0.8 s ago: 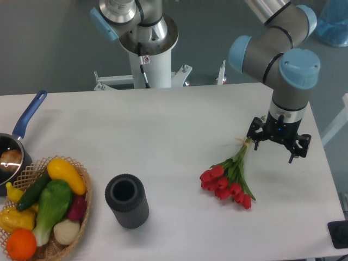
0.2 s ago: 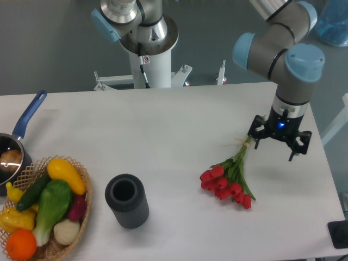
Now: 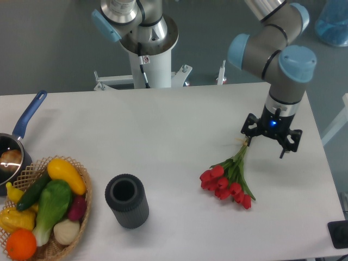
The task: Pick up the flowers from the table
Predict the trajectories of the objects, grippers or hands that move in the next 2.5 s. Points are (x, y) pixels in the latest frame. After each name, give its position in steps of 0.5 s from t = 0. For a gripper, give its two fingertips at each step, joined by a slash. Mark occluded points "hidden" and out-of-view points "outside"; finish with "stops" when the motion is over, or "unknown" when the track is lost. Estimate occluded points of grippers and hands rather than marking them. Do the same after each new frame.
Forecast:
red tulip bouquet: (230, 176) (229, 176) (227, 176) (225, 174) (239, 176) (263, 177)
gripper: (279, 156)/(249, 145) (250, 157)/(226, 143) (238, 165)/(215, 150) (232, 161)/(226, 157) (241, 158)/(241, 158) (267, 158)/(267, 158)

